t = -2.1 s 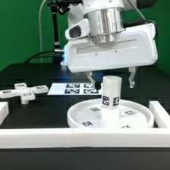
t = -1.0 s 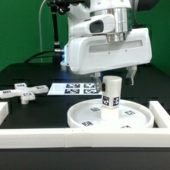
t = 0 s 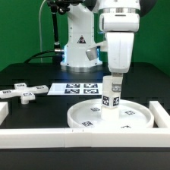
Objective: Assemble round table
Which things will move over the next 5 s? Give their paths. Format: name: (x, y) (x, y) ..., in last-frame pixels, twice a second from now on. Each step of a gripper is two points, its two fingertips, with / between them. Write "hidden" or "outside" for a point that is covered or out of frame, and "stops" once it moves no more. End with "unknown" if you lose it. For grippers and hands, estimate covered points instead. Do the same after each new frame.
gripper: (117, 91)/(115, 86) (120, 91)/(110, 87) (118, 91)/(109, 88) (115, 92)/(109, 88) (111, 92)/(113, 89) (106, 92)/(116, 89) (101, 92)/(118, 90) (101, 91)/(119, 90) (104, 90)/(120, 92) (109, 89)/(119, 92) (107, 89)/(122, 93)

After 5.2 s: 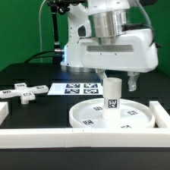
gripper: (108, 87)/(127, 91) (106, 88)/(133, 88) (103, 90)/(131, 87) (104, 91)/(128, 86) (110, 92)/(122, 86) (116, 93)/(116, 87) (116, 94)/(110, 87) (114, 93)/(110, 89) (110, 93)/(113, 88) (107, 93)/(117, 89) (104, 92)/(120, 90)

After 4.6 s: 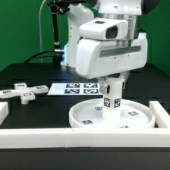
gripper: (107, 93)/(118, 89) (104, 92)/(121, 90) (104, 91)/(122, 91) (104, 90)/(120, 92) (108, 89)/(117, 92) (111, 89)/(116, 93) (114, 89)/(113, 94) (106, 78)/(115, 82) (104, 66)/(113, 69) (94, 65)/(111, 66) (79, 66)/(99, 64)

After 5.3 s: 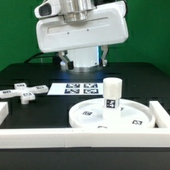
gripper: (73, 69)/(100, 66) (70, 71)/(98, 67) (68, 74)/(88, 70) (65, 75)/(78, 72) (45, 78)/(59, 73) (39, 81)/(53, 75) (19, 81)/(31, 74) (15, 81)/(28, 74) (17, 87)/(29, 80) (18, 89)/(31, 81) (17, 93)/(29, 85)

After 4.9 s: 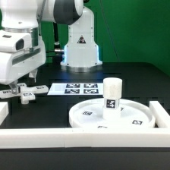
white cross-shaped table base: (24, 92) (24, 92) (24, 92) (25, 92) (27, 92) (43, 84) (66, 71) (75, 66) (93, 60) (108, 59) (112, 64)
gripper: (17, 92)/(29, 84) (17, 94)/(30, 85) (17, 96)/(29, 87) (18, 97)/(28, 89) (19, 96)/(27, 90) (41, 87)/(51, 80) (57, 75)/(69, 69) (70, 67)/(81, 61) (89, 61)/(100, 55) (108, 59)/(118, 53) (106, 67)/(117, 61)

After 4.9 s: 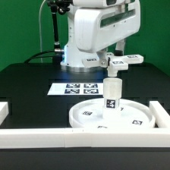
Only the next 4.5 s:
white cross-shaped table base: (113, 63) (112, 67) (112, 70) (112, 72) (112, 74) (112, 75) (112, 75) (113, 75) stops
gripper: (107, 65)/(117, 59) (106, 70)/(116, 63) (106, 75)/(116, 68) (107, 77)/(117, 72) (107, 77)/(117, 72) (106, 77)/(117, 72) (103, 77)/(122, 73) (103, 76)/(123, 74) (105, 75)/(122, 76) (107, 74)/(121, 76)

